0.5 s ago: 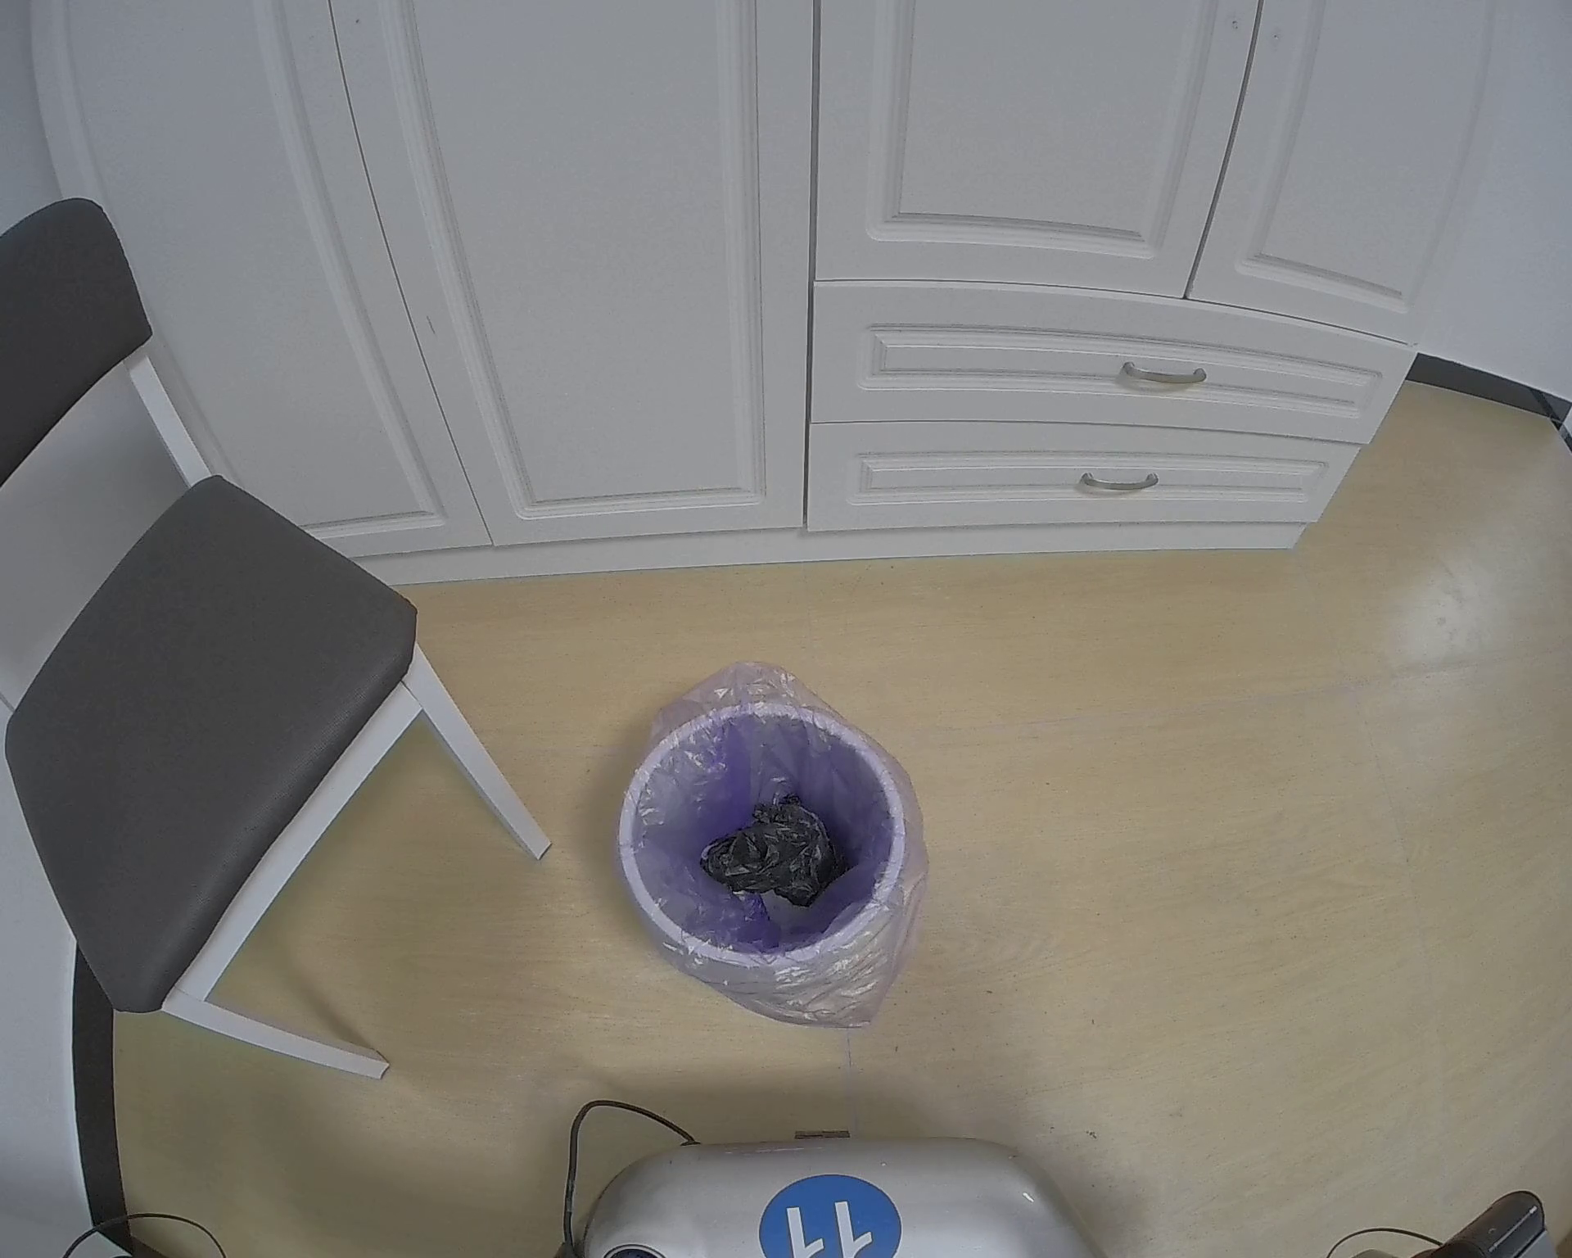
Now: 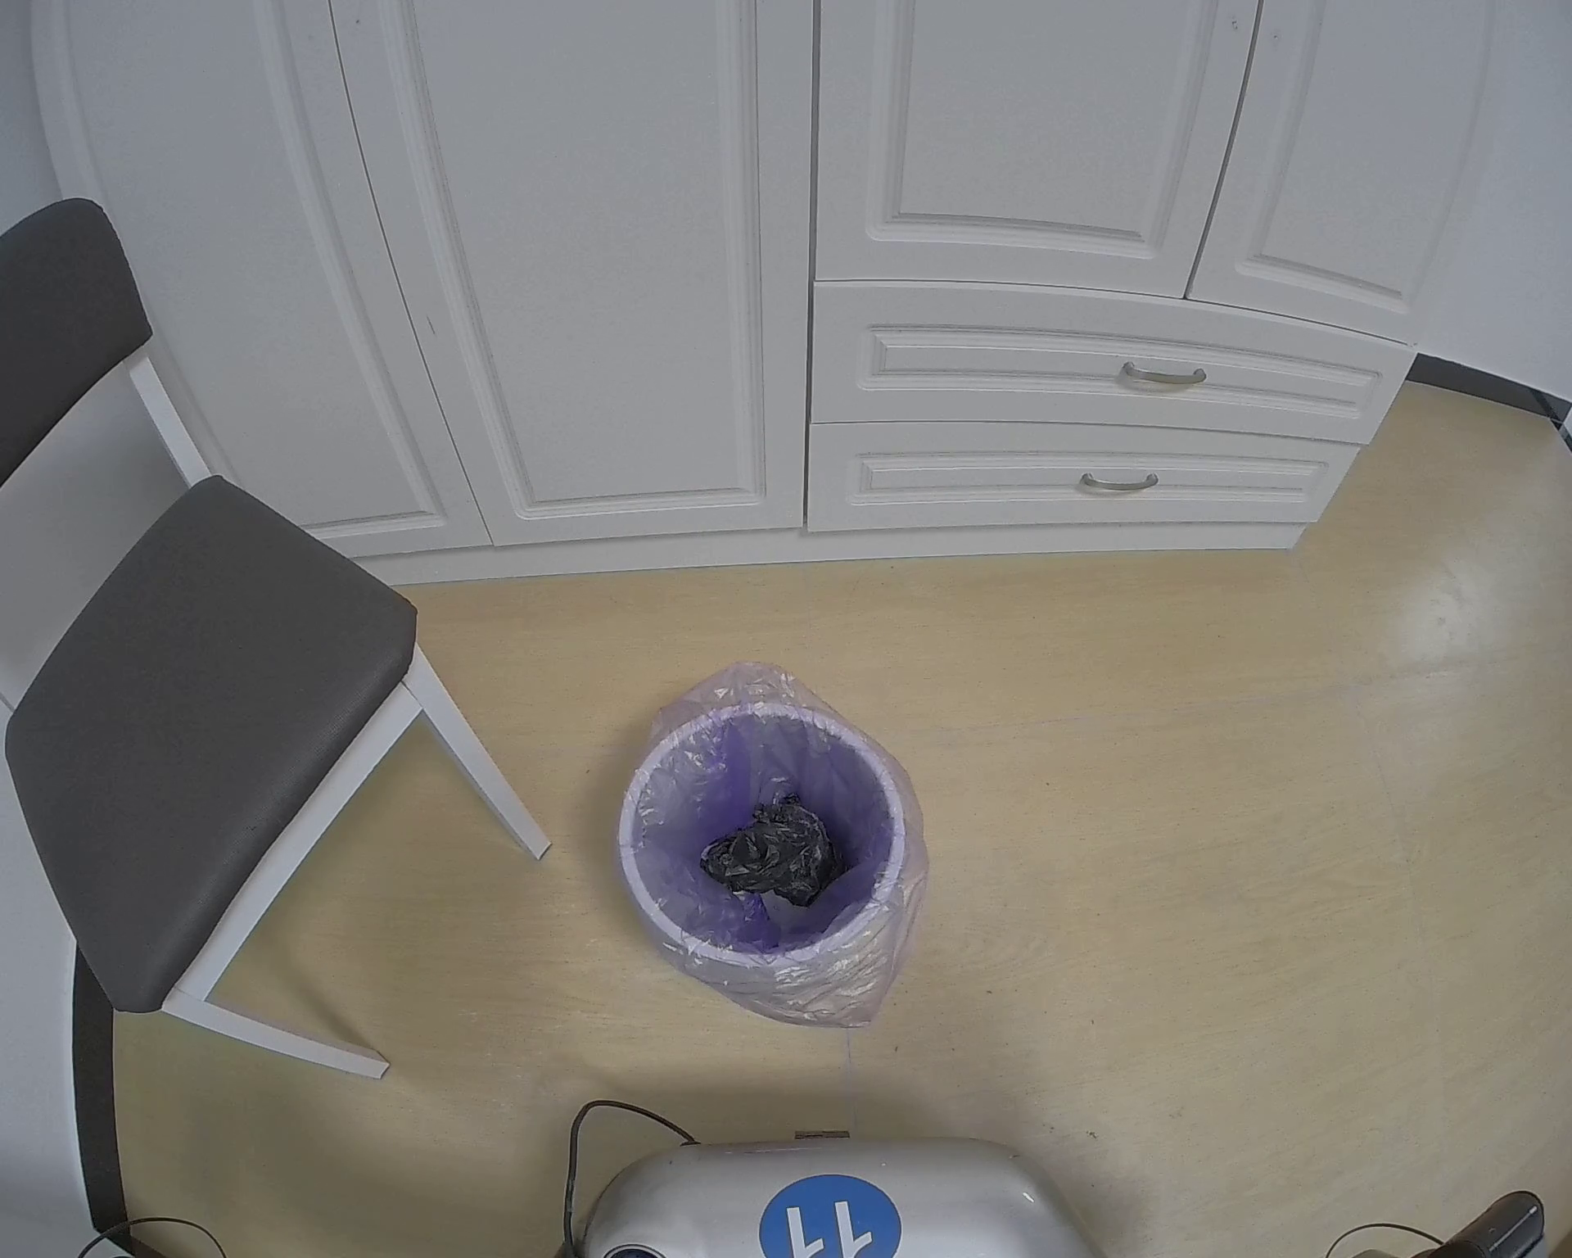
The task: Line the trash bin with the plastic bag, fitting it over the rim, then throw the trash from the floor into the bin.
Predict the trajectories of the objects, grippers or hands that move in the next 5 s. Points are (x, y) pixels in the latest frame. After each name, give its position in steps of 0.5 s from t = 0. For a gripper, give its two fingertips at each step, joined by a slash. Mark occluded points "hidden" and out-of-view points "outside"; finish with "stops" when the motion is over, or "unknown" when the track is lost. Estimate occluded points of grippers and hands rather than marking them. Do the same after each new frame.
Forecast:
robot's left gripper: outside outside outside outside outside outside/(45, 1007) (4, 1016)/(116, 1060) (12, 1036)/(115, 1064) (28, 1042)/(134, 1077) stops
robot's right gripper: outside outside outside outside outside outside (1559, 975)/outside (1503, 1030)/outside (1502, 1030)/outside (1475, 1057)/(1567, 992) (1504, 1030)/outside

